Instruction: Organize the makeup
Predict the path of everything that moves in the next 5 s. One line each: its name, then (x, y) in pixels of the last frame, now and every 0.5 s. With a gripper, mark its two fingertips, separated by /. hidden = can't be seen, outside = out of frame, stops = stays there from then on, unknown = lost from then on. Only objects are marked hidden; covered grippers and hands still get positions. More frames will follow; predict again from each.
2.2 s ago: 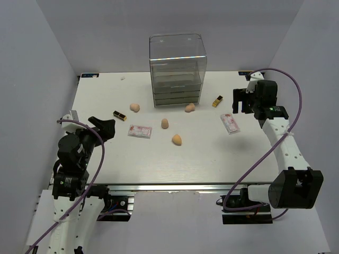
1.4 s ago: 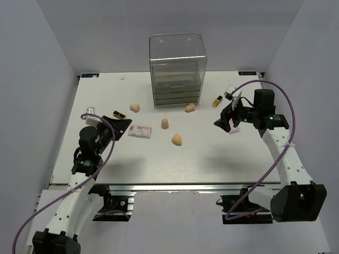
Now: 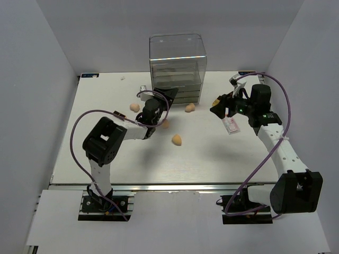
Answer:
robot's left gripper: (173, 96)/(177, 89) (174, 90)/(176, 84) (175, 88)/(176, 84) (176, 84)/(176, 84) (174, 87)/(174, 87) (174, 89)/(174, 89) (175, 89)/(175, 89) (178, 86)/(178, 86) (179, 83)/(179, 83) stops
robot's right gripper: (210, 108)/(219, 103) (211, 110)/(220, 104) (211, 111)/(220, 105) (212, 110)/(221, 104) (211, 110)/(220, 105) (208, 99)/(216, 96) (206, 98)/(214, 96) (205, 98)/(213, 96) (203, 87)/(210, 87) (200, 79)/(206, 79) (200, 75)/(202, 75)

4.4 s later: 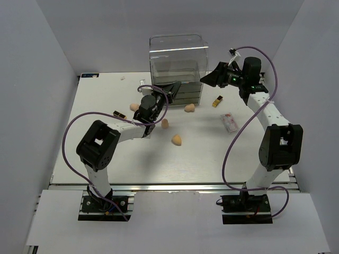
beige gourd-shaped makeup sponge: (135, 107) (135, 107) (135, 107) hidden (135, 107) (135, 107) (135, 108) (143, 111) (158, 102) (167, 84) (163, 75)
robot's left gripper: (179, 82)/(179, 82) (179, 81)/(179, 81) (177, 81)/(176, 75) (162, 109)/(164, 104) (135, 112)/(142, 104) (132, 114)/(139, 106) (133, 110)/(137, 106) (137, 114)/(137, 114) (165, 106)/(165, 106) (167, 83)/(167, 82) (163, 74)/(163, 73)
robot's right gripper: (200, 79)/(206, 79) (200, 76)/(202, 76) (199, 72)/(200, 72) (201, 66)/(201, 66) (201, 66)/(201, 66) (201, 66)/(201, 66) (201, 66)/(201, 66) (201, 66)/(201, 66) (201, 67)/(201, 67) stops

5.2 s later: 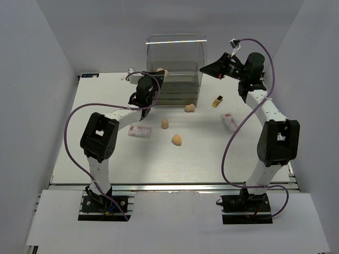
beige gourd-shaped makeup sponge: (162, 72) (171, 77) (175, 82) (177, 85) stops
beige gourd-shaped makeup sponge: (165, 123) (165, 123) (165, 123) (165, 123) (165, 123) (166, 123) (166, 122) (163, 110) (167, 84) (167, 79) hidden
robot's left gripper: (162, 73)/(163, 71) (162, 78)/(165, 70) (165, 89)/(166, 87) (158, 111)/(164, 106) (160, 128)/(169, 124) (161, 124)/(169, 121) (166, 120)/(168, 119) (162, 111)/(163, 110) (167, 85)/(167, 84) (166, 81)/(167, 77) (165, 80)/(166, 73)

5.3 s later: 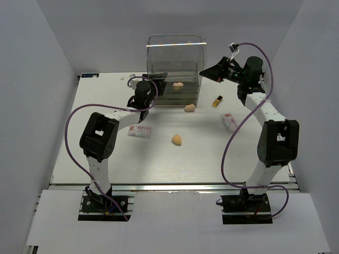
orange teardrop makeup sponge: (177, 140) (177, 140) (177, 140) (177, 140) (174, 135) (169, 100) (170, 76) (171, 70) (175, 73) (175, 72) (172, 71)
robot's left gripper: (166, 82)/(166, 73) (166, 98)/(166, 97) (167, 133)/(174, 128) (172, 141)/(181, 139) (173, 137)/(174, 137) (170, 97)/(171, 96) (169, 77)/(169, 74) (169, 80)/(169, 72) (171, 92)/(171, 91) (177, 112)/(182, 107) (183, 114)/(186, 107)

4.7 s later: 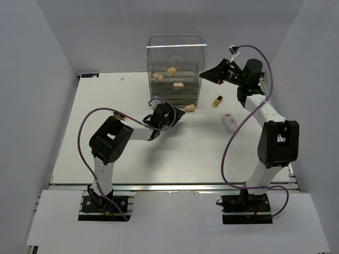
beige gourd-shaped makeup sponge: (190, 108) (190, 108) (190, 108) (190, 108) (191, 109) (190, 111) (185, 113) (177, 86) (176, 77) stops
robot's left gripper: (180, 117)/(184, 112) (184, 113)/(186, 106) (186, 111)/(188, 104) (188, 111)/(190, 103) (188, 111)/(189, 107) (189, 109)/(190, 108) (181, 114)/(181, 113) (173, 87)/(173, 86) (172, 81)/(171, 75) (172, 82)/(172, 77) (174, 97)/(174, 97)

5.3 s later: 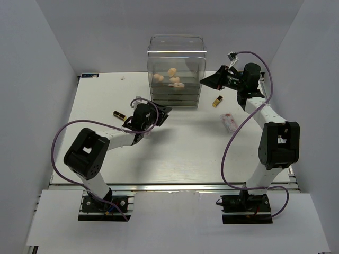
pink false eyelash case: (230, 123) (230, 123) (230, 123) (230, 123) (230, 123) (230, 123) (230, 123) (217, 119) (197, 112) (179, 106) hidden
robot's left gripper: (167, 114)/(171, 108) (167, 106)/(170, 99) (172, 100)/(173, 95) (173, 94)/(173, 94) (172, 106)/(172, 106) (172, 115)/(173, 107) (164, 112)/(170, 102) (126, 119)/(137, 109) (127, 137)/(137, 125) (128, 141)/(138, 129) (129, 143)/(138, 130)
robot's right gripper: (200, 81)/(201, 81) (203, 90)/(209, 90) (210, 101)/(214, 101) (209, 105)/(214, 105) (212, 105)/(219, 104) (217, 114)/(231, 112) (222, 123)/(236, 120) (226, 125)/(235, 121) (215, 117)/(221, 107) (178, 107)/(181, 95) (179, 104)/(181, 91)

